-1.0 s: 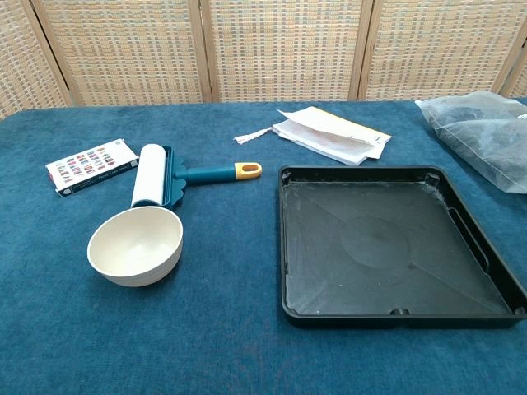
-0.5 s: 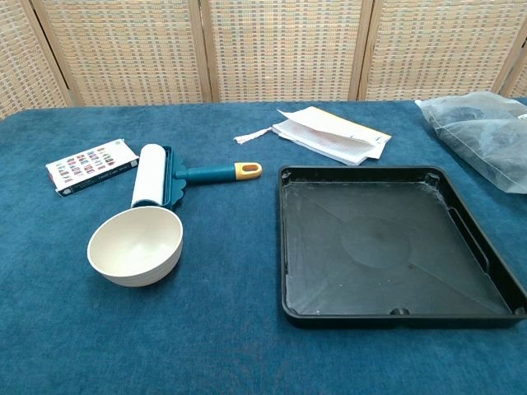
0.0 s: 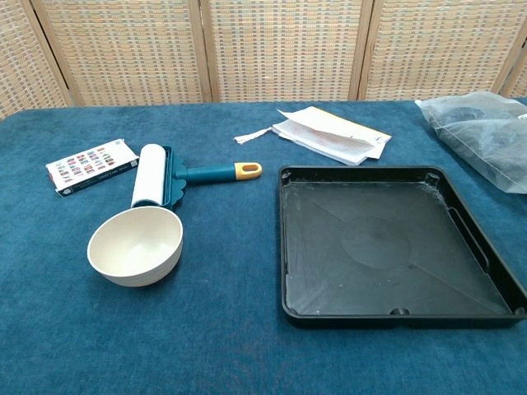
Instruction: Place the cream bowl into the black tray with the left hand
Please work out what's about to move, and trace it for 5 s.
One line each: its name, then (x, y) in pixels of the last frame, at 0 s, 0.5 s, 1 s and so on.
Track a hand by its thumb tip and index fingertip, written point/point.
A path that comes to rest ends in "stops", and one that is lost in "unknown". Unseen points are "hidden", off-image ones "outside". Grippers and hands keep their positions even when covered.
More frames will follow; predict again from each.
cream bowl: (135, 246) (135, 246) (135, 246) (135, 246) (135, 246) (137, 242) (138, 229) (177, 173) (285, 157) (353, 182) (389, 206)
five-fingered robot hand: outside outside (23, 286)/(63, 230) (68, 284)/(99, 237) (90, 286)/(110, 252) (102, 272)/(111, 257) (106, 254)/(112, 243) (143, 194)/(149, 182) (245, 171)/(253, 161) (315, 190)/(325, 183) (352, 218)/(364, 210)

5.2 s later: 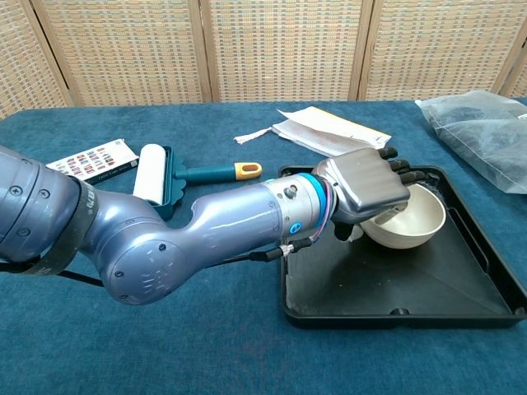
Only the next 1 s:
five-fingered robot hand: (362, 230)/(377, 222) (342, 214)/(420, 157) (220, 143)/(275, 43)

